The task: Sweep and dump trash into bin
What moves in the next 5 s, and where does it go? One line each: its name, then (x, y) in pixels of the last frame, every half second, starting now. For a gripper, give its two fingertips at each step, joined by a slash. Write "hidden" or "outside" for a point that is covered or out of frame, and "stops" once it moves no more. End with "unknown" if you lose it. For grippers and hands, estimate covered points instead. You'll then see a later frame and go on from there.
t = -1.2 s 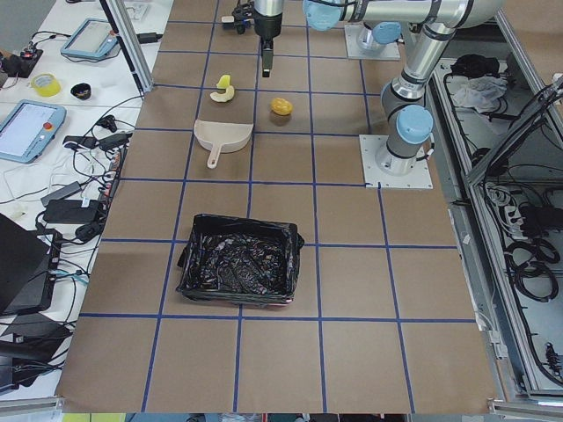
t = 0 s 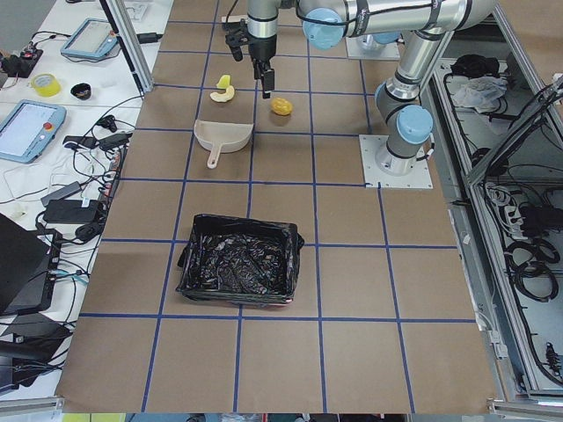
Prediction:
beige dustpan: (223, 139) (223, 139) (223, 139) (223, 139) (223, 139) (223, 139) (223, 139) (220, 136) (217, 129) (217, 119) (219, 116)
robot's left gripper: (265, 98)/(257, 80) (267, 113)/(246, 102) (246, 124)/(219, 121) (231, 135)/(205, 135) (224, 149)/(199, 149) (223, 159)/(199, 159) (220, 163)/(200, 163) (213, 162)/(204, 162) (206, 148)/(197, 147) (212, 138)/(203, 138) (216, 136)/(207, 136)
robot's right gripper: outside outside outside outside outside outside (256, 12)/(254, 1) (263, 17)/(260, 6) (268, 19)/(264, 8) stops

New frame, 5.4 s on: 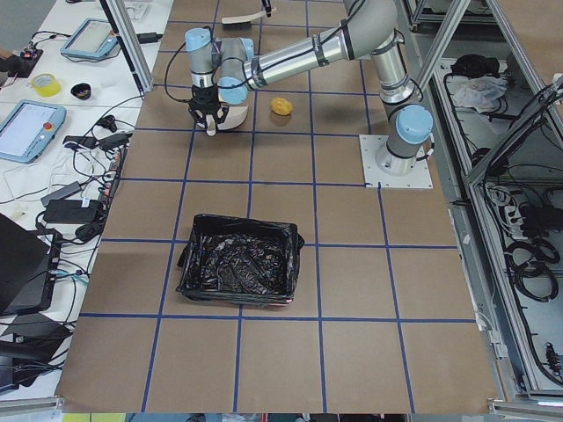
beige dustpan: (220, 113) (221, 113) (222, 112) (222, 111) (223, 109) (223, 107) (224, 104) (225, 102) (228, 98) stops
hand brush with black bristles: (245, 19) (240, 19) (237, 19) (242, 32) (247, 44) hidden hidden hidden (247, 87) (247, 71) (246, 55)
robot's left gripper: (217, 132)/(208, 132) (219, 133)/(210, 133) (219, 133)/(210, 133) (220, 129)/(211, 129) (220, 129)/(211, 129) (220, 127)/(212, 127) (221, 124)/(212, 123) (220, 122)/(212, 122) stops
robot's right gripper: (269, 18)/(267, 14) (266, 16)/(265, 12) (262, 21)/(262, 17) (266, 33)/(266, 29) (271, 48)/(272, 44) (274, 65)/(275, 61) (266, 76)/(267, 72) (265, 89)/(266, 85) (268, 94)/(270, 91) (270, 83)/(271, 80) (273, 60)/(274, 56)

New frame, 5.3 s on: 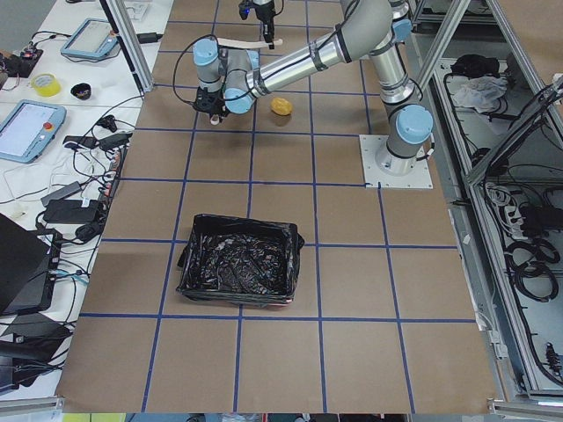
beige dustpan: (227, 95) (228, 96) (234, 103) (243, 112) (259, 124) (275, 136) (275, 129) (275, 122) (274, 114) (273, 110) (271, 109)
hand brush with black bristles: (245, 46) (251, 37) (266, 42) (287, 56) hidden hidden hidden (292, 98) (291, 98) (290, 94) (290, 83)
robot's left gripper: (220, 121)/(213, 119) (220, 121)/(212, 119) (224, 124)/(215, 123) (241, 137)/(232, 136) (262, 149)/(253, 149) (275, 156)/(266, 155) (279, 153)/(270, 152) (277, 144)/(268, 144) (274, 137)/(265, 136) (273, 133)/(265, 131) (267, 132)/(259, 130)
robot's right gripper: (272, 51)/(272, 47) (275, 41)/(275, 37) (293, 44)/(293, 40) (310, 58)/(310, 54) (318, 75)/(318, 71) (322, 81)/(322, 77) (322, 88)/(322, 84) (321, 100)/(321, 96) (319, 105)/(319, 101) (318, 102)/(318, 98) (319, 87)/(319, 83)

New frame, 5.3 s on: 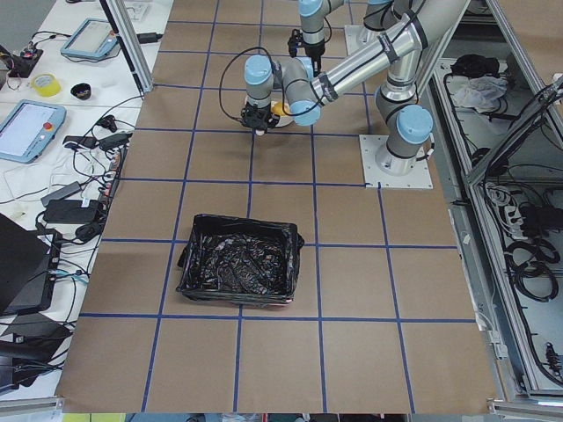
beige dustpan: (269, 109) (264, 104) (258, 99) (244, 102) (229, 108) (213, 114) (216, 134) (219, 153) (224, 178) (229, 203) (233, 219)
hand brush with black bristles: (290, 77) (273, 60) (256, 42) (248, 32) (242, 25) (236, 18) (238, 19) stops
yellow and green sponge: hidden hidden hidden hidden hidden (206, 104) (210, 123) (214, 143) (219, 168) (224, 194) (226, 212)
pale curved croissant: hidden hidden hidden hidden hidden (205, 111) (208, 131) (211, 152) (216, 178) (222, 205) (224, 225)
orange-yellow potato: (279, 108) (273, 102) (268, 96) hidden hidden hidden hidden (237, 151) (242, 167) (250, 194) (254, 211)
robot's left gripper: (265, 131)/(257, 129) (262, 124)/(254, 123) (256, 118)/(248, 117) (243, 115)/(234, 114) (231, 123)/(221, 123) (228, 132)/(217, 133) (228, 142)/(217, 143) (235, 171)/(223, 173) (242, 207)/(230, 208) (250, 233)/(236, 234) (259, 256)/(246, 259)
robot's right gripper: (318, 82)/(318, 77) (304, 66)/(304, 61) (283, 45)/(283, 41) (271, 26)/(271, 22) (262, 19)/(263, 15) (261, 19)/(261, 16) (265, 20)/(265, 16) (267, 21)/(267, 17) (266, 21)/(266, 17) (263, 22)/(263, 13) (263, 22)/(263, 10)

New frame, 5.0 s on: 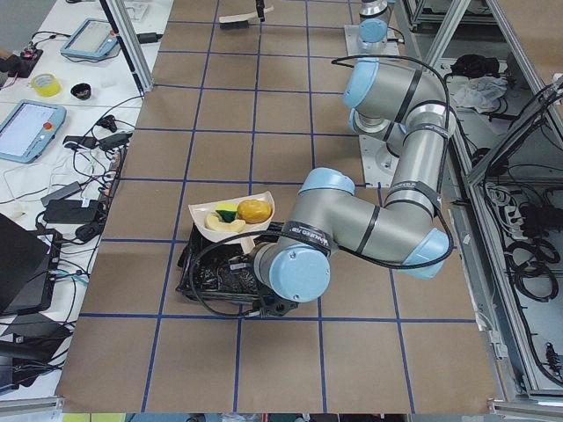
beige dustpan: (233, 219) (231, 245) (228, 270) (222, 274) (215, 272) (195, 260) (175, 210) (164, 167) (164, 137) (184, 138) (197, 140)
yellow and green sponge: (226, 212) (227, 233) (228, 254) hidden hidden hidden (257, 247) stops
pale curved croissant: (224, 224) (225, 246) (225, 267) (237, 258) (252, 240) hidden (267, 244) stops
orange-yellow potato: (254, 211) (253, 230) (251, 250) (243, 250) (233, 244) hidden (231, 244) stops
robot's left gripper: (259, 256)/(246, 259) (266, 279)/(252, 283) (265, 304)/(251, 307) (254, 305)/(240, 307) (250, 288)/(236, 287) (235, 273)/(220, 271) (215, 229)/(200, 226) (197, 180)/(182, 177) (187, 155)/(174, 153) (184, 150)/(172, 148) (197, 158)/(186, 156)
robot's right gripper: (263, 22)/(263, 10) (263, 22)/(263, 9) (261, 16)/(261, 3) (259, 5)/outside outside outside outside outside (262, 0)/outside outside outside

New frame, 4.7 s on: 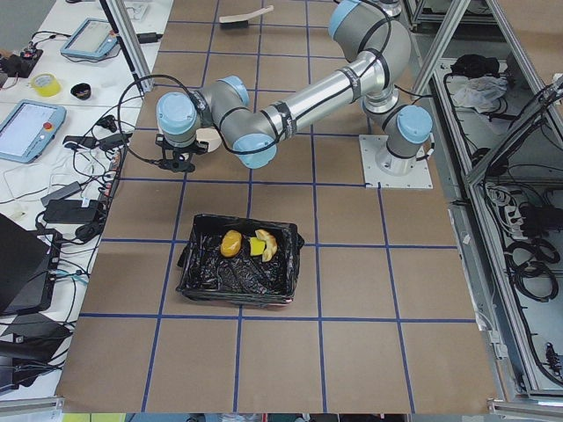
beige dustpan: (193, 139) (200, 140) (207, 142) (213, 142) stops
robot's left gripper: (190, 153)/(179, 151) (202, 161)/(192, 160) (210, 166)/(201, 165) (216, 171)/(207, 169) (215, 169)/(206, 167) (216, 166)/(207, 164) (214, 167)/(205, 165) (215, 166)/(200, 163) (214, 167)/(188, 160) (205, 156)/(181, 140) (208, 130)/(191, 109)

